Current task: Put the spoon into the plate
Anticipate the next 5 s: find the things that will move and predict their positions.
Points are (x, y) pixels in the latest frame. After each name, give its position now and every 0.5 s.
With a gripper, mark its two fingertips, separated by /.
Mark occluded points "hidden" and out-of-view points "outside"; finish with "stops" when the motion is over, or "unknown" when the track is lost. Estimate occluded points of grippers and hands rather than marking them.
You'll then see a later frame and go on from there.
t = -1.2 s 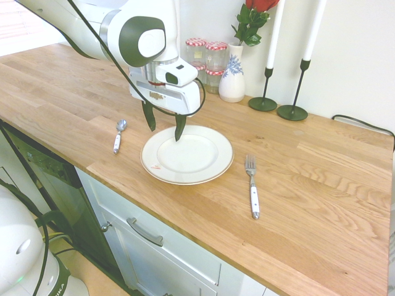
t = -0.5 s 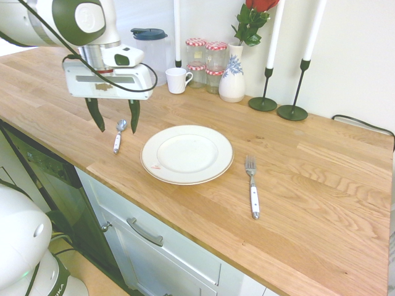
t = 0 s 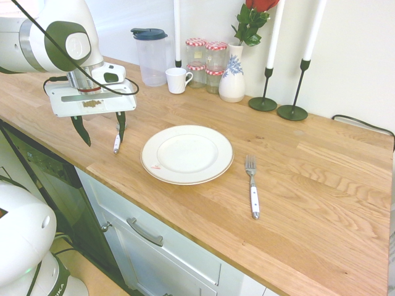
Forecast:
spoon with white handle: (119, 136) (119, 136) (118, 136) (117, 134) (122, 129) (127, 123) (155, 113) (188, 117) (195, 136) (194, 147) (193, 152)
gripper: (121, 139)/(92, 143) (122, 139)/(94, 141) (122, 141)/(99, 142) (117, 142)/(104, 143) (112, 142)/(110, 142) (118, 139)/(116, 139) (160, 115)/(159, 115) (186, 123)/(185, 122) (192, 142)/(191, 142) (192, 154)/(191, 154) (191, 156)/(190, 156)

